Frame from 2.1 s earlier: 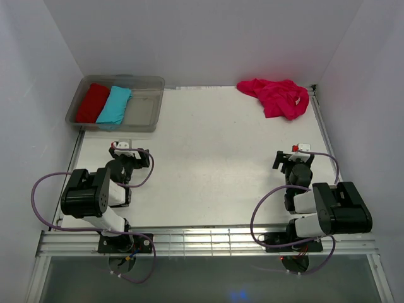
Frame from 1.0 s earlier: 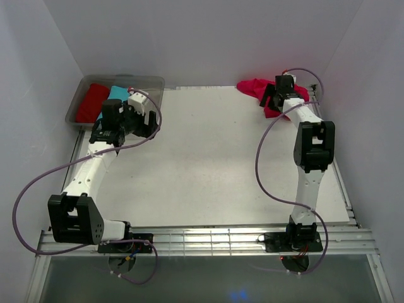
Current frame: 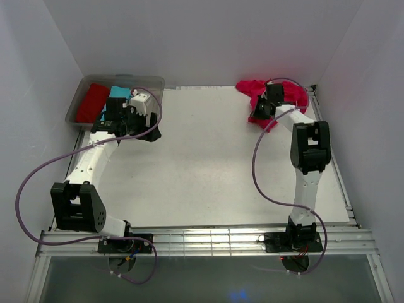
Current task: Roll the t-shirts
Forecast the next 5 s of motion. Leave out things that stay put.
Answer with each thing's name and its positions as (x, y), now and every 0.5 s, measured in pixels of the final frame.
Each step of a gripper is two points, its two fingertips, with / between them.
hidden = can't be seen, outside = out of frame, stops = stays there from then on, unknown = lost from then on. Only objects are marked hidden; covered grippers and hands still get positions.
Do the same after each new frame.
crimson t-shirt: (274, 100) (242, 121) (203, 162) (207, 169) (209, 168) (208, 159) (201, 97) (203, 107) (229, 144) stops
robot's left gripper: (145, 130)/(161, 135) (148, 121)/(163, 127) (152, 125)/(165, 132) (173, 173)/(183, 185) (181, 178)/(187, 187) (185, 176)/(185, 176) (163, 73)/(163, 73) (185, 95)/(185, 95) (246, 173)/(247, 191) (173, 140)/(184, 150) (169, 141)/(180, 148)
robot's right gripper: (251, 115)/(251, 115) (243, 53)/(243, 53) (242, 108)/(256, 109) (228, 146)/(243, 144) (216, 158)/(226, 156) (220, 149)/(220, 149) (242, 40)/(242, 40) (242, 57)/(242, 57) (271, 100)/(289, 106) (258, 165)/(274, 169) (257, 166)/(257, 166)

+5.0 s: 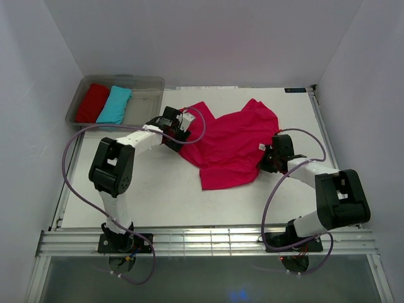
crimson t-shirt: (229, 144) (242, 136) (251, 122) (200, 103) (213, 124) (226, 144) (238, 154) (242, 152) (242, 152) (243, 151) (241, 134)
robot's left gripper: (169, 141)/(179, 148) (172, 139)/(182, 147) (164, 111)/(176, 121) (149, 98)/(162, 107) (155, 126)/(164, 134) (164, 140)/(173, 148) (166, 140)/(174, 147) (170, 143)/(178, 152) (169, 141)/(175, 147) (174, 148)/(174, 148) (158, 87)/(158, 87)
robot's right gripper: (258, 166)/(258, 166) (294, 145)/(294, 145) (242, 69)/(242, 69) (226, 22)/(226, 22) (262, 128)/(262, 128) (293, 131)/(293, 131) (303, 117)/(303, 117) (301, 117)/(301, 117) (300, 120)/(300, 120) (299, 121)/(299, 121) (330, 93)/(330, 93)

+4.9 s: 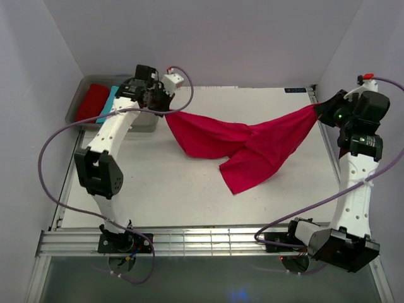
crimson t-shirt: (245, 143) (230, 109) (249, 88) (252, 97) (239, 131) (236, 137) stops
robot's left gripper: (168, 112)/(168, 112) (125, 52)/(125, 52) (146, 35)/(146, 35) (144, 57)/(144, 57) (155, 143)/(155, 143) (154, 143)/(154, 143) (158, 144)/(158, 144) (160, 144)/(160, 144) (161, 142)/(161, 142) stops
robot's right gripper: (316, 107)/(316, 107) (346, 88)/(346, 88) (346, 46)/(346, 46) (329, 76)/(329, 76) (296, 156)/(296, 156) (297, 153)/(297, 153) (286, 136)/(303, 145) (273, 172)/(282, 177) (273, 163)/(273, 163) (266, 148)/(266, 148) (263, 141)/(276, 145)

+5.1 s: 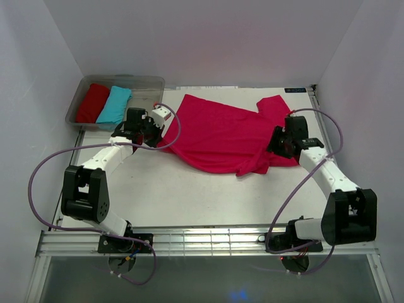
crimson t-shirt: (234, 136) (234, 135) (235, 135) (245, 121) (240, 108) (238, 86) (248, 90) (232, 132) (231, 139) (231, 136) (230, 133)
robot's left gripper: (161, 139)/(161, 139) (162, 139)/(162, 139) (160, 137)/(160, 137) (144, 84)/(144, 84) (159, 53)/(159, 53) (149, 28)/(149, 28) (156, 74)/(156, 74) (157, 154)/(157, 154) (158, 163)/(158, 163) (161, 146)/(161, 146) (161, 144)/(161, 144)
robot's right gripper: (267, 150)/(276, 153) (260, 169)/(267, 171) (272, 159)/(272, 159) (342, 113)/(342, 113) (329, 47)/(329, 47) (344, 14)/(344, 14) (323, 95)/(323, 95) (297, 167)/(297, 167) (291, 170)/(291, 170) (285, 141)/(285, 141) (282, 129)/(282, 129)

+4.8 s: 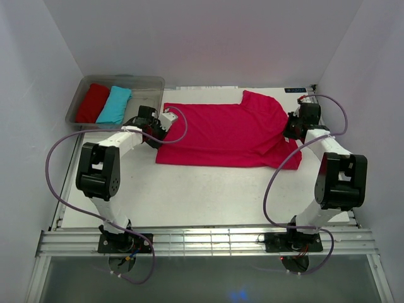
crimson t-shirt: (230, 133) (230, 132) (230, 132) (230, 132) (230, 131) (230, 131) (230, 131) (230, 131) (227, 151) (225, 161) (225, 161)
robot's left gripper: (161, 145)/(161, 145) (161, 143)/(161, 143) (157, 136)/(168, 143) (166, 153)/(172, 163) (167, 154)/(167, 154) (167, 153)/(167, 153) (167, 154)/(167, 154) (167, 154)/(167, 154) (161, 175)/(161, 175) (157, 187)/(159, 194) (150, 168)/(156, 177)
robot's right gripper: (283, 133)/(283, 133) (281, 129)/(281, 129) (277, 129)/(294, 133) (287, 151)/(298, 155) (290, 156)/(290, 156) (289, 146)/(300, 151) (291, 163)/(300, 168) (292, 163)/(292, 163) (294, 178)/(294, 178) (289, 183)/(300, 196) (288, 157)/(298, 164)

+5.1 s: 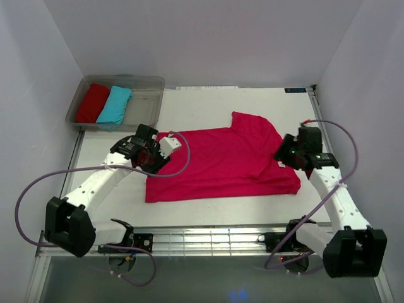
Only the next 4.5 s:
robot's left gripper: (151, 166)/(157, 173) (146, 172)/(152, 177) (146, 172)/(152, 177) (146, 172)/(152, 177) (145, 172)/(152, 177) (145, 172)/(152, 177) (144, 171)/(151, 177) (144, 170)/(151, 175) (148, 159)/(155, 165) (154, 145)/(161, 150)
robot's right gripper: (274, 157)/(285, 162) (256, 174)/(264, 177) (251, 171)/(252, 171) (240, 161)/(243, 161) (238, 154)/(241, 154) (265, 172)/(265, 172) (253, 159)/(253, 159) (244, 157)/(244, 157) (249, 152)/(249, 152) (246, 165)/(246, 165)

